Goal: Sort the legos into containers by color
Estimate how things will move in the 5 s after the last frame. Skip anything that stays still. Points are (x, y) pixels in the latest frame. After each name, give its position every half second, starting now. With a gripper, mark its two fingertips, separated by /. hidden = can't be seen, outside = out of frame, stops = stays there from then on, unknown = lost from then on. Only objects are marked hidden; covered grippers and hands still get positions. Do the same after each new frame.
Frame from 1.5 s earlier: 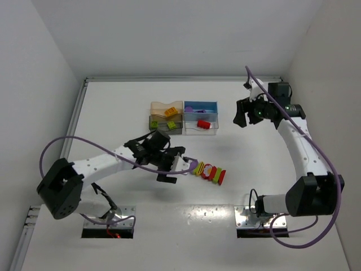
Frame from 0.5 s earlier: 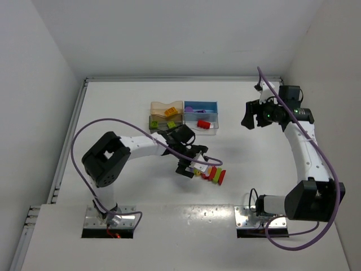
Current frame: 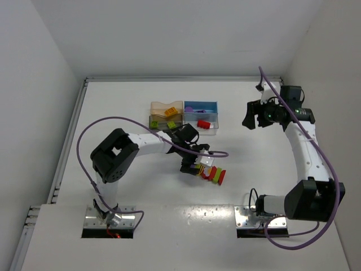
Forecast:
red curved lego: (222, 177) (220, 166) (217, 154) (215, 148) (215, 144) (216, 139) (219, 137) (221, 135) (214, 116) (209, 124) (206, 126)
red curved lego: (213, 173) (210, 164) (207, 154) (205, 148) (205, 144) (205, 140) (199, 147) (192, 155) (190, 153) (189, 151) (192, 143)
long lime green lego: (217, 175) (215, 165) (212, 154) (210, 148) (210, 143) (210, 139) (204, 146) (197, 154) (195, 151) (193, 150) (197, 141)
red flower-print lego: (207, 171) (204, 163) (201, 154) (199, 149) (199, 145) (199, 141) (193, 148) (187, 157) (184, 155) (183, 154) (187, 146)
yellow black-striped lego: (201, 169) (198, 161) (195, 154) (192, 150) (192, 146) (192, 143) (186, 151) (180, 159) (178, 157) (177, 156) (181, 149)
robot's left gripper: (203, 160)/(196, 175) (201, 162)/(197, 173) (188, 154)/(188, 167) (187, 144)/(189, 158) (188, 139)/(191, 153) (188, 135)/(192, 149) (185, 139)/(189, 153) (175, 152)/(179, 166) (173, 151)/(177, 164) (171, 150)/(177, 163) (174, 145)/(179, 158)
robot's right gripper: (243, 123)/(257, 119) (243, 123)/(257, 119) (226, 131)/(235, 129) (208, 141)/(214, 143) (210, 138)/(217, 141) (209, 138)/(211, 140) (211, 140)/(211, 142) (216, 137)/(217, 139) (209, 108)/(213, 106) (208, 120)/(216, 116) (200, 127)/(205, 124)

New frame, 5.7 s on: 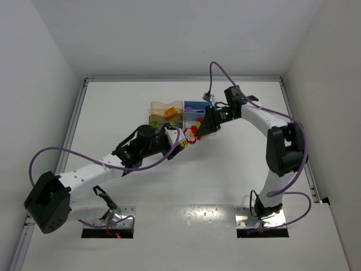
red curved lego: (196, 133) (201, 131) (205, 136) (210, 141) (203, 145) (198, 143) (197, 142) (196, 142) (196, 143) stops
long lime green lego: (201, 129) (206, 129) (210, 133) (214, 138) (206, 142) (202, 140) (200, 139) stops
red flower-print lego: (190, 136) (186, 146) (184, 157) (181, 168) stops
yellow black-striped lego: (183, 141) (180, 149) (177, 159) (174, 169) stops
robot's left gripper: (178, 134)/(184, 147) (171, 149)/(177, 162) (170, 162)/(175, 173) (184, 144)/(189, 159) (197, 135)/(197, 145) (198, 135)/(198, 143) (197, 138)/(197, 141) (196, 137)/(195, 140) stops
robot's right gripper: (195, 135)/(197, 135) (206, 128)/(207, 128) (211, 137)/(212, 135) (211, 144)/(211, 142) (201, 149)/(201, 146) (197, 147)/(196, 144) (197, 147)/(196, 143) (199, 145)/(199, 142) (201, 142)/(200, 138) stops

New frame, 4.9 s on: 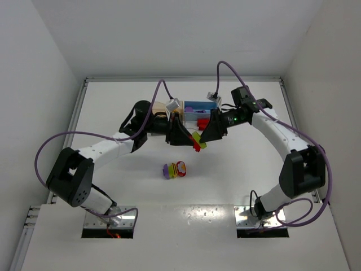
red curved lego: (195, 143) (192, 149) (191, 126) (189, 121) (192, 130) stops
long lime green lego: (199, 139) (207, 131) (222, 119) (227, 116) (222, 115) (177, 114) (169, 119) (173, 126) stops
purple rounded lego: (166, 171) (166, 171) (166, 171) (166, 171) (166, 171) (166, 171) (166, 171) (166, 171) (166, 171) hidden (140, 168)
robot's left gripper: (194, 139)/(194, 143) (191, 144)/(192, 148) (188, 121)/(192, 125) (185, 116)/(191, 119) (180, 111)/(191, 116) (118, 97)/(136, 95) (117, 108)/(133, 106) (129, 116)/(145, 120) (164, 154)/(171, 171) (166, 165)/(170, 181) (170, 163)/(174, 178)
robot's right gripper: (200, 141)/(199, 138) (207, 132)/(207, 131) (224, 118)/(225, 117) (227, 116)/(229, 115) (223, 116)/(225, 114) (178, 115)/(180, 112) (171, 120)/(173, 116) (173, 122)/(179, 112) (214, 121)/(224, 110) (229, 139)/(240, 130) (231, 140)/(241, 131)

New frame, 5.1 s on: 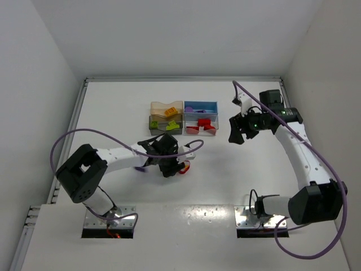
red flower-print lego: (184, 167) (187, 156) (187, 151) stops
small lime green lego: hidden (158, 177) (158, 177) (158, 177) (158, 177) (158, 177) (157, 177) (156, 178) hidden hidden (163, 123)
purple rounded lego: (140, 168) (60, 151) hidden hidden hidden hidden hidden hidden hidden hidden hidden
robot's left gripper: (172, 166)/(174, 175) (174, 158)/(178, 170) (155, 138)/(166, 148) (154, 148)/(166, 157) (153, 161)/(164, 168) (155, 170)/(165, 177) (152, 173)/(163, 180) (160, 166)/(165, 169) (168, 103)/(175, 105) (162, 112)/(168, 113) (155, 116)/(166, 118)
robot's right gripper: (230, 140)/(241, 132) (215, 139)/(222, 137) (212, 138)/(219, 135) (211, 147)/(219, 140) (213, 146)/(221, 139) (216, 147)/(224, 139) (218, 148)/(227, 140) (220, 148)/(228, 140) (217, 137)/(225, 130) stops

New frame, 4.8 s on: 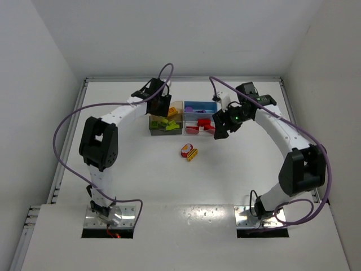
red flower-print lego: (187, 150) (187, 150) (187, 150) (187, 150) hidden hidden hidden hidden (203, 130) (205, 130) (208, 133)
yellow black-striped lego: (192, 155) (192, 155) (192, 155) (192, 155) (193, 154) (197, 152) (206, 134) (209, 130) (210, 129) (213, 127) (217, 131)
robot's left gripper: (157, 113)/(166, 115) (164, 117)/(173, 125) (184, 140)/(180, 154) (196, 146)/(189, 159) (196, 148)/(188, 160) (196, 151)/(190, 162) (205, 123)/(206, 137) (206, 123)/(209, 138) (208, 122)/(211, 136) (205, 123)/(209, 143) (191, 119)/(195, 128)
robot's right gripper: (215, 137)/(223, 130) (215, 137)/(223, 130) (235, 133)/(249, 132) (248, 130)/(263, 135) (250, 131)/(265, 136) (249, 131)/(263, 136) (221, 136)/(229, 139) (208, 126)/(215, 128) (206, 131)/(209, 131) (209, 129)/(211, 129) (216, 135)/(217, 134)

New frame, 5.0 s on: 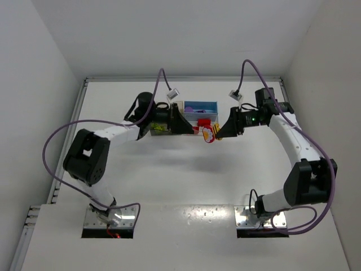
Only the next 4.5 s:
red flower-print lego: (209, 134) (202, 131) (199, 125) (196, 124) (193, 116) hidden (195, 124) stops
yellow black-striped lego: (217, 132) (211, 128) (207, 123) (208, 121) (234, 110) (241, 112) (237, 110) (193, 98) (175, 105) (175, 105)
robot's left gripper: (193, 127)/(194, 132) (197, 132)/(196, 125) (200, 131)/(197, 128) (198, 125)/(198, 126) (193, 114)/(197, 118) (188, 116)/(193, 120) (186, 113)/(197, 118) (137, 82)/(156, 82) (114, 98)/(134, 96) (115, 101)/(134, 99)
robot's right gripper: (216, 135)/(217, 134) (210, 132)/(210, 131) (205, 126)/(206, 126) (205, 124)/(205, 124) (232, 113)/(234, 113) (239, 114)/(241, 114) (236, 114)/(239, 114) (190, 99)/(193, 98) (173, 110)/(177, 110) (173, 108)/(180, 106)

